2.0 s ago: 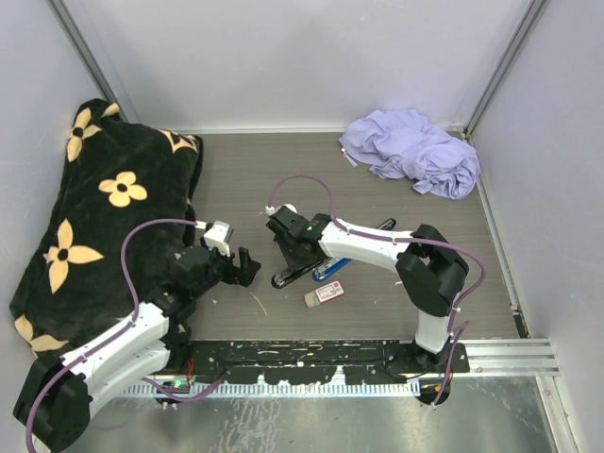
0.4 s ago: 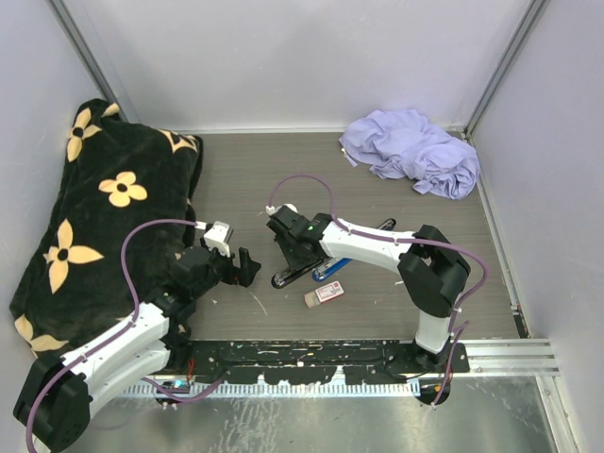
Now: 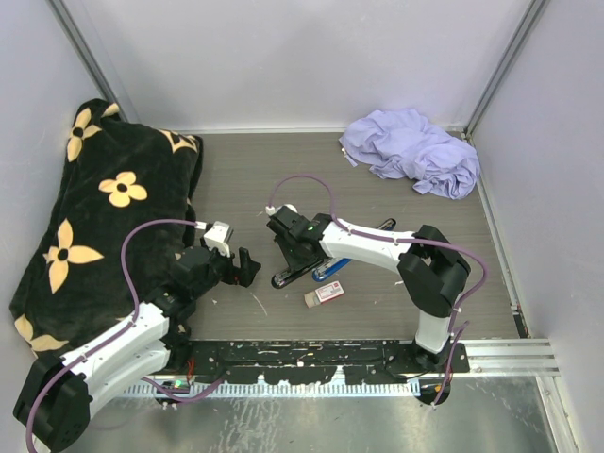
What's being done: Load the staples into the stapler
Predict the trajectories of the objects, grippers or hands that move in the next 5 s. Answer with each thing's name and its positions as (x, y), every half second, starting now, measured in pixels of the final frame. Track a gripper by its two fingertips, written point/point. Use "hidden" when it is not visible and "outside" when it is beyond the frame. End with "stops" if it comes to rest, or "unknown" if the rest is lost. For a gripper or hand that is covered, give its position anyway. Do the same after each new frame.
robot's left gripper: (234, 255)/(259, 263) (235, 255)/(260, 263) (251, 261)/(270, 272) (273, 267)/(289, 280) (280, 266)/(288, 274) (280, 270)/(288, 278) (284, 272)/(288, 277) stops

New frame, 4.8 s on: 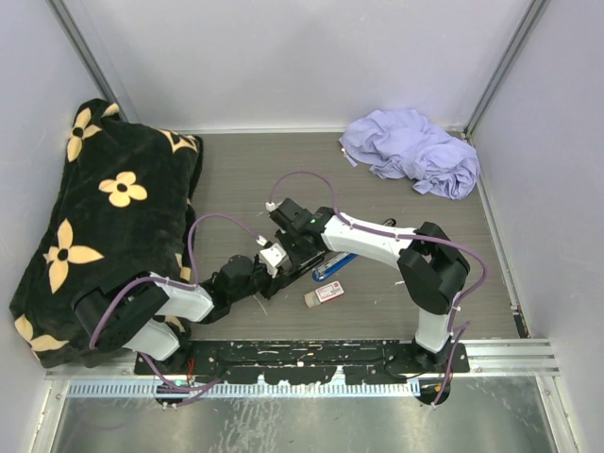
robot's right gripper: (295, 263)/(300, 260) (295, 262)/(300, 259) (297, 266)/(302, 263) (297, 266)/(302, 263) (298, 268)/(303, 265) (298, 267)/(303, 264) (299, 266)/(304, 263) (300, 268)/(305, 265) (300, 270)/(305, 266) (301, 268)/(306, 265) (307, 262)/(312, 259)

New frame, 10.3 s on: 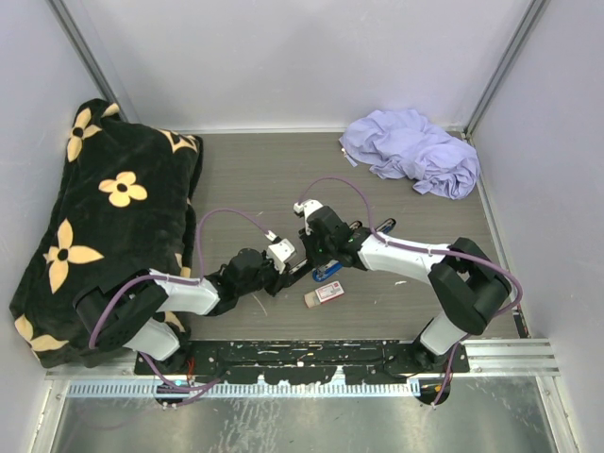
robot's left gripper: (291, 273)/(294, 277) (291, 273)/(294, 277) (291, 273)/(294, 277) (292, 275)/(295, 278) (292, 275)/(295, 278) (292, 275)/(295, 278) (292, 275)/(295, 278) (292, 275)/(295, 279) (293, 275)/(296, 279) (293, 277)/(298, 283) (282, 262)/(295, 275)

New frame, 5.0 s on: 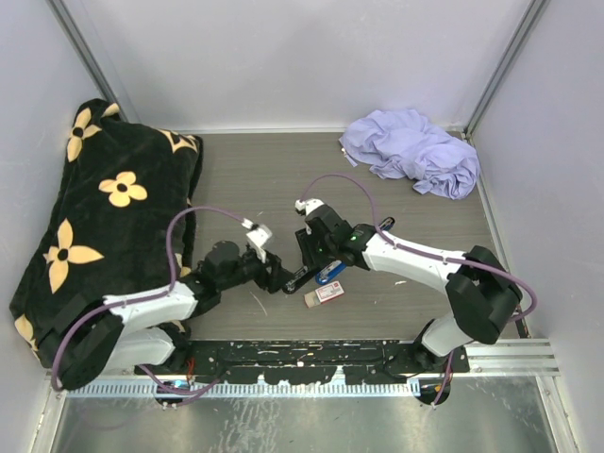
robot's left gripper: (281, 260)/(294, 274) (250, 240)/(271, 249) (249, 239)/(271, 248) (249, 239)/(271, 248) (254, 243)/(273, 253) (255, 243)/(273, 253) (255, 244)/(274, 254) (255, 244)/(274, 254) (255, 244)/(274, 254) (257, 244)/(275, 255) (259, 246)/(276, 257)

